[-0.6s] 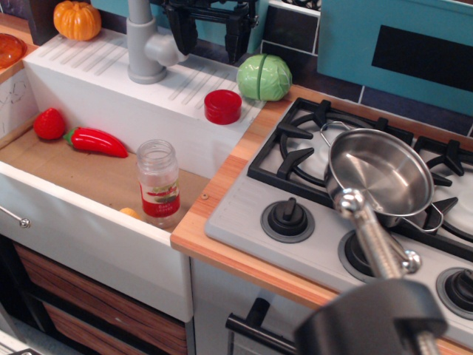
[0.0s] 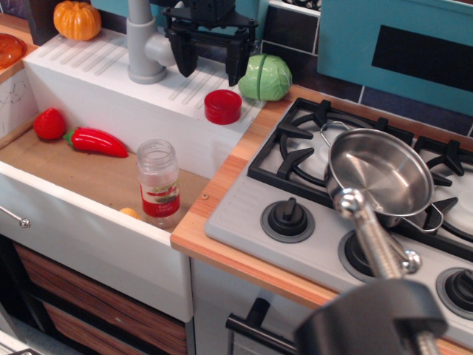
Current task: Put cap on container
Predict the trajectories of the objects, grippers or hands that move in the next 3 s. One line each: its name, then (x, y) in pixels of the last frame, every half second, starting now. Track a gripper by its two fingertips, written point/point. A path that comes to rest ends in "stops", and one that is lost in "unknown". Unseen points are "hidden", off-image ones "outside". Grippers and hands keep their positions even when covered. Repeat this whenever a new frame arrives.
red cap: (222, 106) (223, 107) (224, 107) (225, 107) (226, 106) (205, 116) (174, 118)
black robot gripper: (186, 76)/(233, 85) (192, 85)/(237, 94) (198, 93)/(242, 103) (204, 102)/(246, 112) (208, 103)/(247, 113) (190, 111)/(226, 124) (160, 112)/(194, 127)

